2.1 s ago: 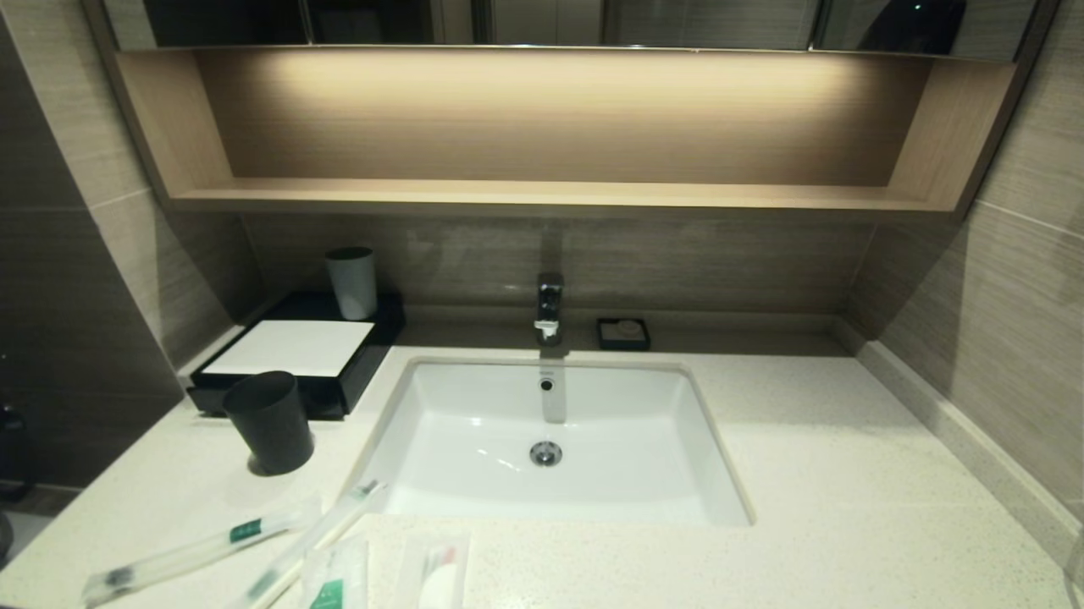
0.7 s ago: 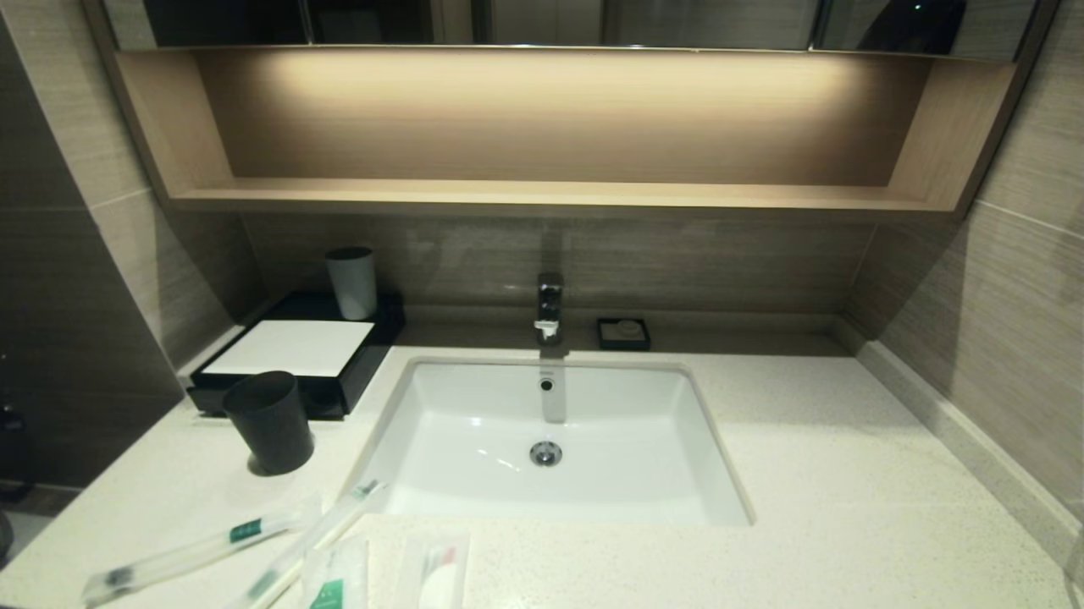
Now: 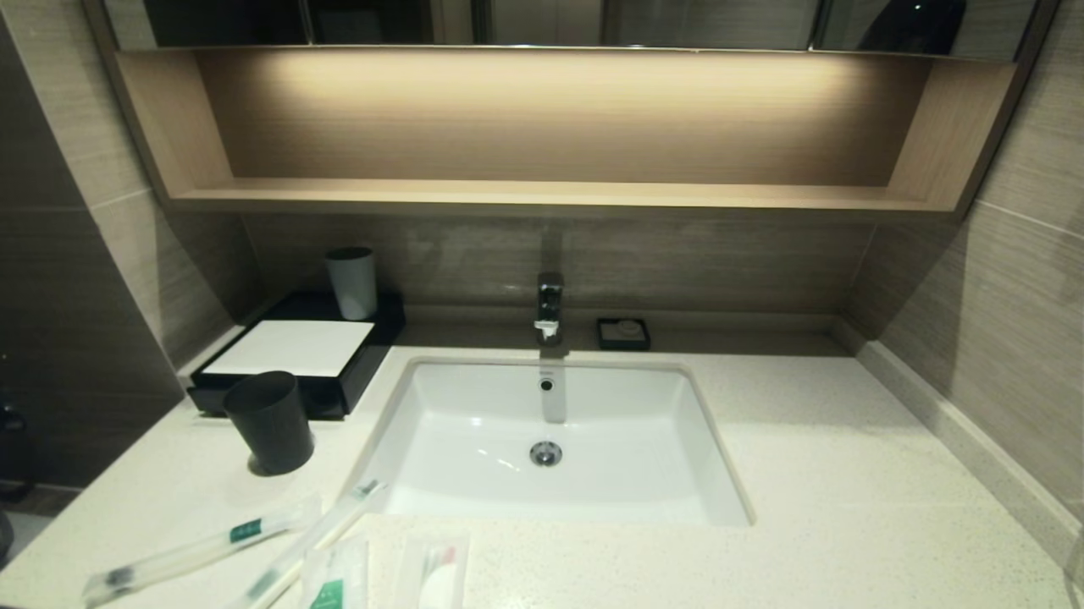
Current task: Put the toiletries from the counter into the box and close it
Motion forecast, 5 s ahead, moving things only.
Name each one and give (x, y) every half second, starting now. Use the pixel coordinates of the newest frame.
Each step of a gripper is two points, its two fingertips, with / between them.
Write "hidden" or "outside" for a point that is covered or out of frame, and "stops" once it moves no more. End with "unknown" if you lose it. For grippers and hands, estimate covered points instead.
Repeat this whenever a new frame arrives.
robot's left gripper: outside outside (82, 372)/(85, 371) (159, 413)/(162, 413) (179, 431)/(182, 431) (163, 444)/(218, 440) (154, 446)/(243, 440) (168, 429)/(265, 425) (195, 430)/(289, 431) (212, 428)/(302, 430) (220, 424)/(305, 427)

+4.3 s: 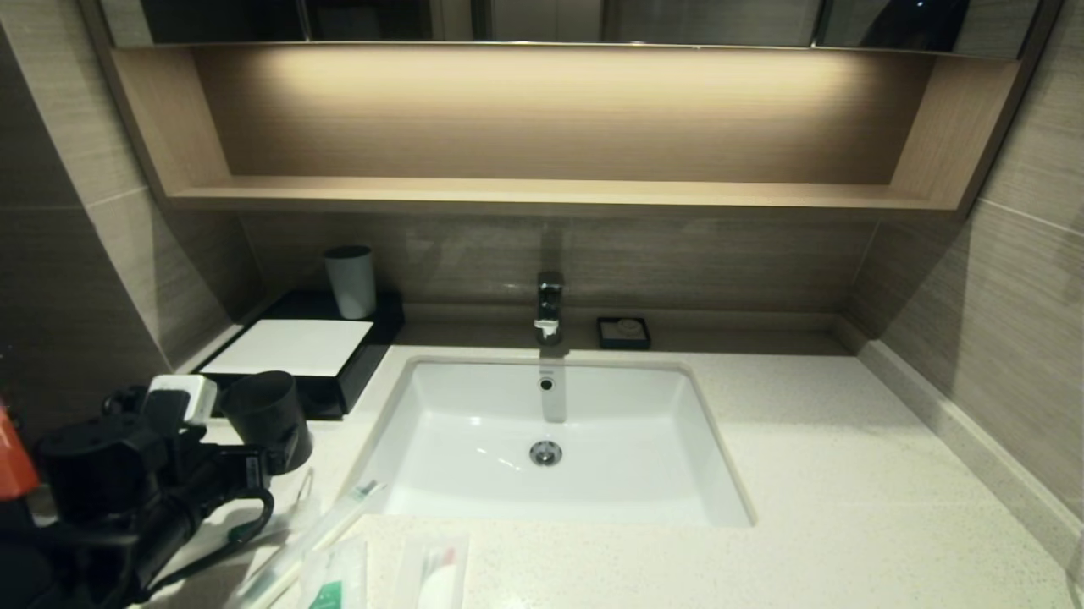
black cup: (269, 423) (269, 423) (269, 423) (270, 422) (271, 416) (225, 349) (178, 293) (207, 295) (235, 298) (243, 298) (252, 279)
robot's left gripper: (202, 433)/(294, 433) (217, 425)/(304, 427) (231, 424)/(313, 429) (241, 421)/(308, 426) (254, 420)/(300, 423) (199, 353)/(254, 353) (148, 304)/(206, 300) (186, 291)/(236, 289) (218, 304)/(263, 301) (229, 303)/(271, 300) (242, 284)/(283, 279)

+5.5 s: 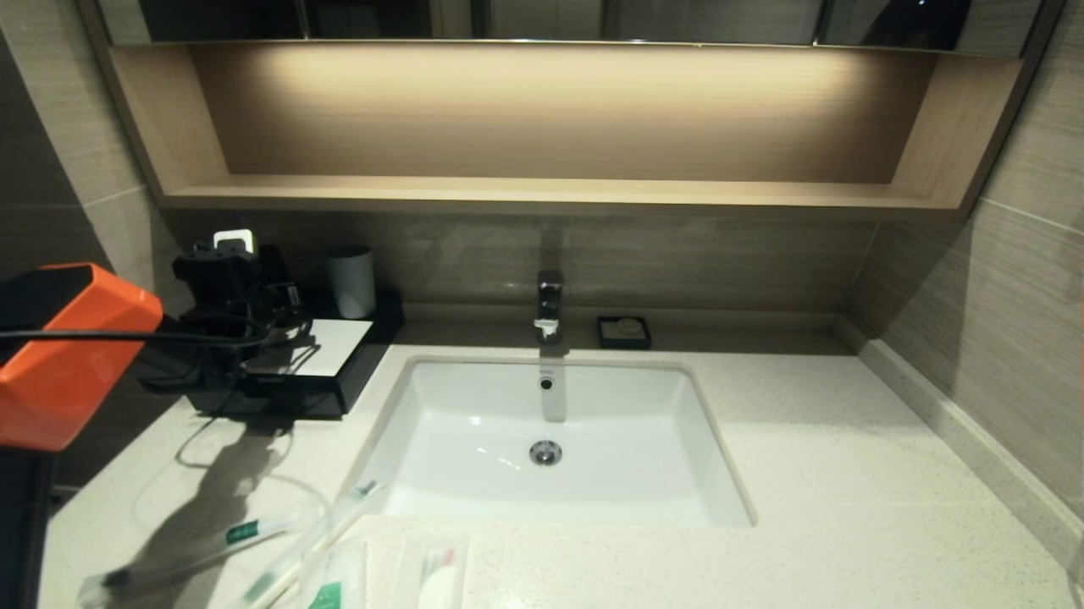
black cup: (259, 284) (265, 281) (271, 279) (271, 276) (272, 277) (273, 278) (274, 279) (283, 281) (290, 283) stops
robot's left gripper: (251, 289)/(290, 284) (256, 285)/(295, 281) (262, 280)/(299, 276) (262, 276)/(298, 272) (266, 279)/(302, 275) (268, 282)/(304, 278) (270, 285)/(306, 281) (271, 287)/(311, 283) (269, 291)/(324, 286) (259, 285)/(323, 281) (241, 307)/(316, 307)

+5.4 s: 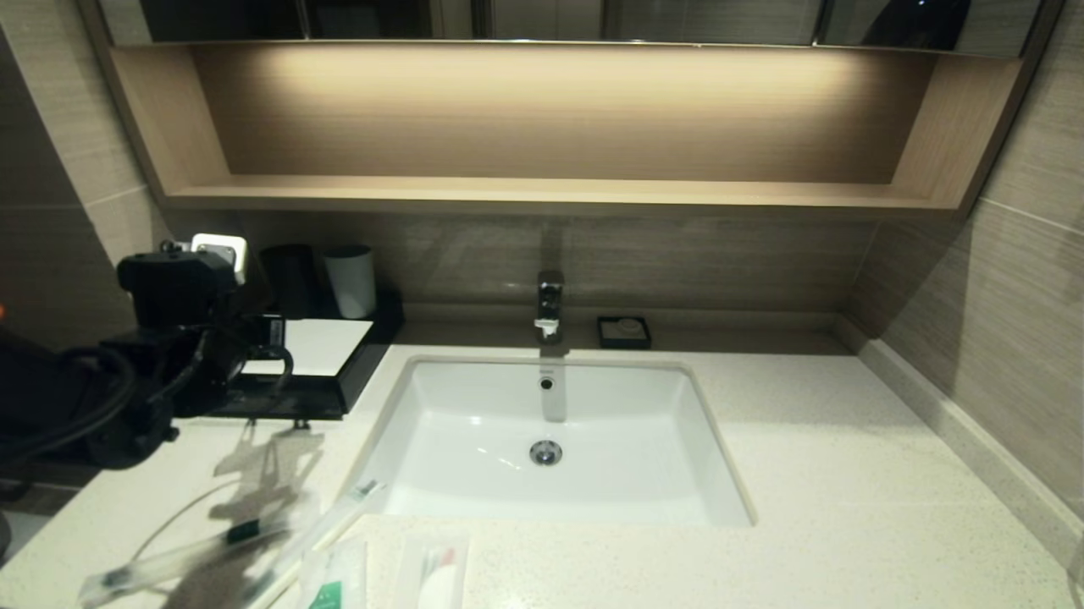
robot's left gripper: (215, 316)/(263, 318) (162, 330)/(165, 330) (138, 408)/(141, 407) (207, 395)/(210, 395) (228, 391)/(231, 391) (237, 393)/(240, 393) (244, 393)/(246, 393) (253, 390)/(255, 390) (257, 390)/(259, 390) (262, 387)/(264, 386) (249, 406)/(251, 406)

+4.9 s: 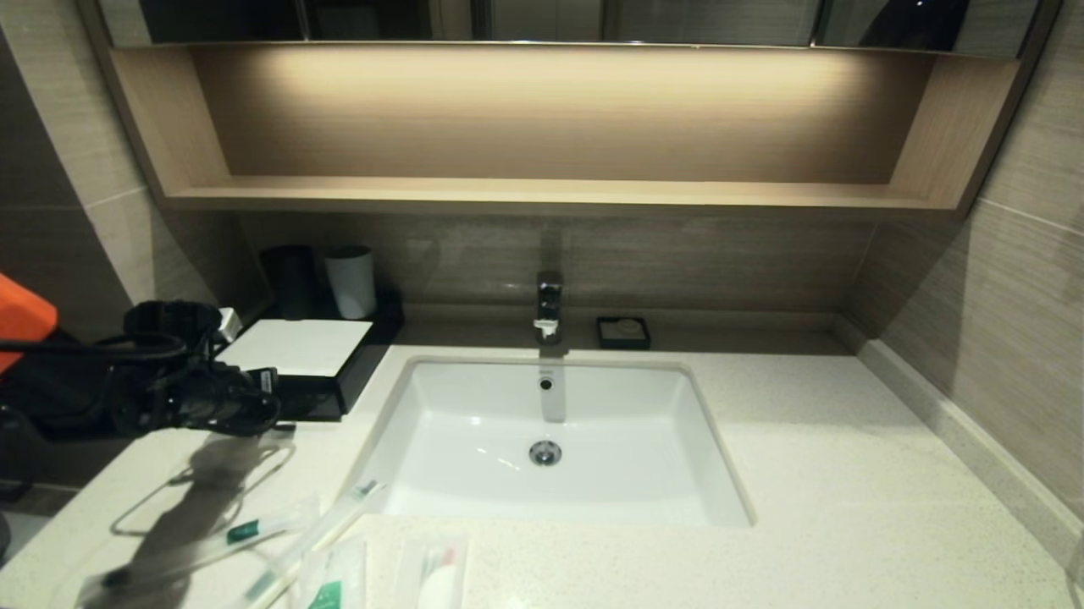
black box drawer: (281, 377) (265, 398) (250, 416) (235, 434) (229, 443) stops
robot's left gripper: (259, 397)/(261, 396) (228, 431)/(230, 431) (206, 451)/(208, 451) (188, 477)/(191, 477) (179, 485)/(182, 485) (156, 401)/(158, 401) (93, 468)/(96, 468) (97, 575)/(100, 575) (59, 546)/(134, 541) (54, 537)/(159, 528) (46, 577)/(161, 559)

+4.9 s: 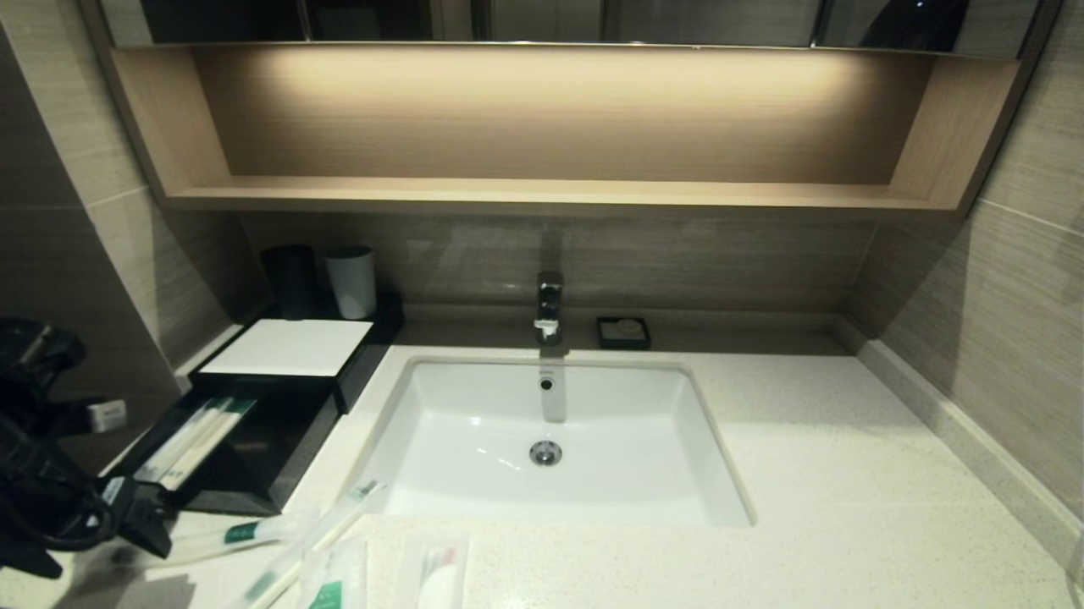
robot's left gripper: (48, 577)/(162, 559) (46, 558)/(158, 541) (55, 559)/(163, 545) (63, 586)/(187, 528) outside/(161, 549) (0, 552)/(73, 594) (67, 524)/outside (107, 521)/outside (115, 530)/outside (130, 535)/outside (134, 544)/outside

